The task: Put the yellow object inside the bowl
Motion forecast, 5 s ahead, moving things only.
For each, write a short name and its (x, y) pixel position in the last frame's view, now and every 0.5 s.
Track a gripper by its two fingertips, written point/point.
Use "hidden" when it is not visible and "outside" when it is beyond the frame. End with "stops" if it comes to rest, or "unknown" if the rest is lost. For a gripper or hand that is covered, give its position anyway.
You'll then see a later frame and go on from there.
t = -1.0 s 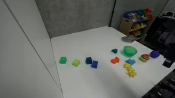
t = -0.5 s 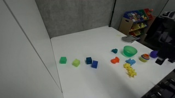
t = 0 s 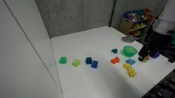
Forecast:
yellow spiky toy: (132, 73) (132, 73) (132, 73) (132, 73) (132, 73) (133, 74) (132, 67) (131, 56) (131, 48) (127, 49) (128, 51)
gripper: (151, 56)/(141, 61) (144, 60)/(134, 63) (142, 62)/(133, 66) (139, 66)/(131, 70) (139, 70)/(131, 73) (137, 74)/(132, 76) (135, 70)/(132, 71) (134, 58)/(131, 59) (137, 47)/(134, 48) (140, 43)/(132, 44) (140, 42)/(130, 43)

